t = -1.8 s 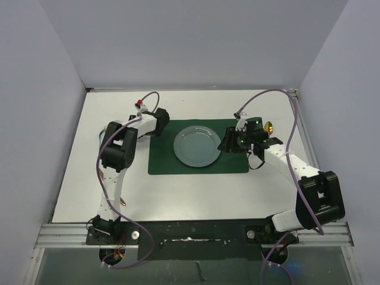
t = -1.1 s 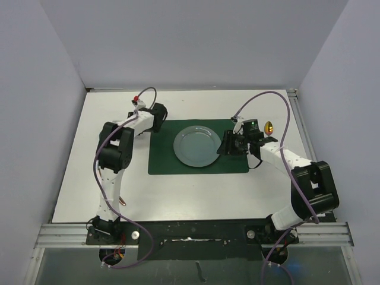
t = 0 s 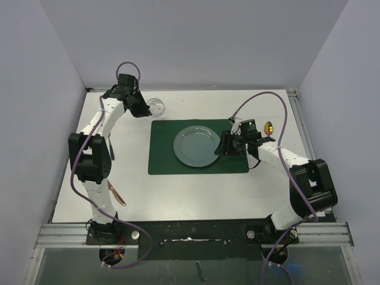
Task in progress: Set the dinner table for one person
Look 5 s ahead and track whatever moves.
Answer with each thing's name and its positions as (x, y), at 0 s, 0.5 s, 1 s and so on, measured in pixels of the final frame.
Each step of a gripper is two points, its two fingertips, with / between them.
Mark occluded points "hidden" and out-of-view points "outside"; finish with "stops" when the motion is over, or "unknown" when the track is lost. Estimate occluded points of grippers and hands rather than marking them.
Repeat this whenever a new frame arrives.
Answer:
clear drinking glass: (156, 107) (163, 98) (164, 120) (165, 125) (165, 124) (165, 124) (165, 123) (165, 123) (165, 123) (165, 123) (173, 122)
robot's left gripper: (150, 114)/(151, 114) (156, 104)/(157, 103) (155, 124)/(156, 124) (155, 129)/(156, 129) (152, 130)/(155, 129) (153, 129)/(161, 128) (153, 127)/(165, 124) (151, 120)/(164, 117) (137, 129)/(152, 126) (133, 133)/(148, 130) (129, 133)/(145, 130)
robot's right gripper: (215, 153)/(222, 153) (214, 152)/(221, 152) (213, 153)/(219, 153) (212, 153)/(219, 153) (211, 153)/(218, 153) (209, 156)/(215, 156) (206, 150)/(213, 150) (192, 137)/(199, 137) (173, 128)/(181, 127) (167, 123)/(176, 122) (163, 123)/(165, 123)

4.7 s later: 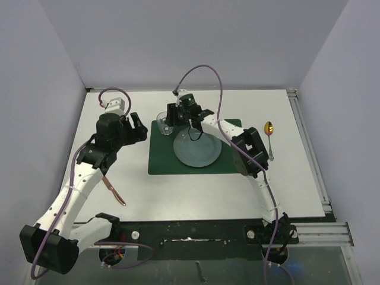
clear drinking glass: (165, 123) (177, 121) (189, 119) (201, 117) (219, 112) (234, 107) (240, 106) (241, 105) (239, 103) (237, 102) (236, 104)
robot's left gripper: (130, 132)/(146, 129) (129, 134)/(145, 131) (131, 137)/(146, 134) (133, 138)/(148, 135) (134, 138)/(149, 135) (134, 139)/(149, 136) (135, 141)/(150, 137) stops
robot's right gripper: (165, 123)/(173, 121) (164, 124)/(165, 123) (178, 121)/(179, 120) (208, 112)/(210, 112) (228, 112)/(230, 112) (244, 109)/(246, 110) (249, 109)/(251, 109) (248, 106)/(249, 106) (246, 102)/(247, 103) (245, 100)/(246, 101) (243, 106)/(244, 106)

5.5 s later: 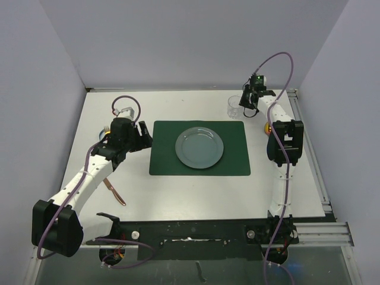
robot's left gripper: (137, 143)/(152, 140) (137, 143)/(152, 140) (137, 142)/(152, 139) (132, 147)/(147, 143) (116, 140)/(130, 135) (101, 138)/(114, 131) (87, 138)/(99, 130) (105, 140)/(116, 132) (100, 143)/(111, 135) (97, 150)/(109, 143) (92, 151)/(102, 145)
robot's right gripper: (240, 105)/(244, 106) (238, 103)/(243, 105) (241, 102)/(249, 104) (240, 91)/(249, 92) (207, 124)/(215, 122) (211, 135)/(219, 131) (214, 138)/(222, 135) (211, 141)/(219, 137) stops

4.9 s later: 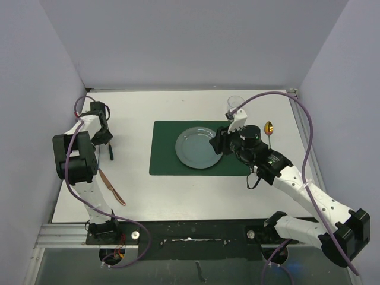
blue fork: (100, 148) (100, 148) (100, 148) hidden hidden (149, 132) (157, 146) (161, 149) (165, 152) (161, 148) (158, 148)
robot's left gripper: (93, 151)/(104, 144) (94, 151)/(102, 146) (97, 147)/(98, 146) (100, 143)/(101, 142) (108, 126)/(108, 126) (155, 131)/(156, 130) (158, 145)/(158, 145) (162, 146)/(162, 146) (165, 148)/(166, 148) (160, 145)/(160, 144) (158, 145)/(158, 145)
robot's right gripper: (210, 140)/(218, 137) (210, 141)/(218, 138) (211, 140)/(220, 137) (210, 141)/(218, 138) (208, 142)/(216, 139) (207, 140)/(215, 137) (205, 139)/(213, 137) (205, 140)/(213, 137) (205, 139)/(213, 136) (203, 139)/(211, 136) (201, 139)/(209, 136)

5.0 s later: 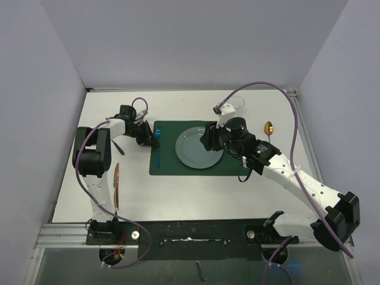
blue fork: (158, 148) (158, 148) (157, 148) (148, 149) (144, 149) stops
dark green placemat: (199, 148) (199, 148) (199, 148) (189, 148) (186, 148) stops
grey-blue plate: (199, 147) (199, 147) (199, 147) (189, 147) (185, 147) stops
robot's left gripper: (158, 145)/(159, 145) (157, 145)/(159, 144) (156, 145)/(164, 142) (147, 146)/(158, 141) (135, 147)/(147, 143) (137, 148)/(150, 144) (140, 146)/(152, 142) (131, 139)/(144, 134) (120, 147)/(132, 141) (116, 152)/(127, 146) (119, 147)/(130, 140)
robot's right gripper: (201, 139)/(209, 136) (200, 139)/(208, 136) (198, 140)/(206, 136) (196, 139)/(204, 136) (194, 139)/(202, 135) (195, 138)/(203, 135) (201, 140)/(210, 138) (211, 148)/(218, 147) (224, 148)/(231, 149) stops

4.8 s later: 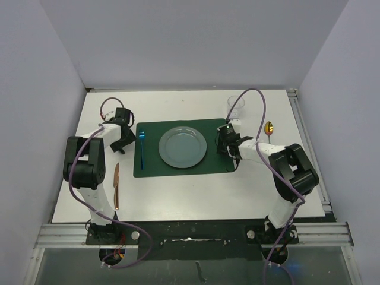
blue fork: (142, 150) (142, 150) (142, 149) (144, 147) (146, 147) (149, 149) (151, 150) stops
gold fork with dark green handle: (113, 141) (115, 139) (118, 136) (120, 133) hidden hidden hidden hidden hidden hidden hidden
dark green placemat: (183, 148) (183, 148) (184, 147) (185, 147) (187, 147) (191, 148) (193, 149) stops
grey-blue plate: (182, 147) (182, 147) (183, 147) (184, 147) (186, 147) (190, 148) (192, 148) stops
robot's left gripper: (117, 150)/(128, 143) (120, 146)/(131, 140) (123, 142)/(134, 137) (126, 139)/(137, 135) (127, 139)/(138, 134) (131, 141)/(143, 137) (133, 143)/(144, 140) (134, 142)/(145, 139) stops
robot's right gripper: (221, 149)/(228, 150) (221, 146)/(228, 147) (223, 144)/(229, 145) (225, 145)/(231, 146) (226, 145)/(232, 146) (229, 145)/(235, 146) (230, 145)/(236, 146) (230, 146)/(237, 147) (231, 150)/(238, 151) stops

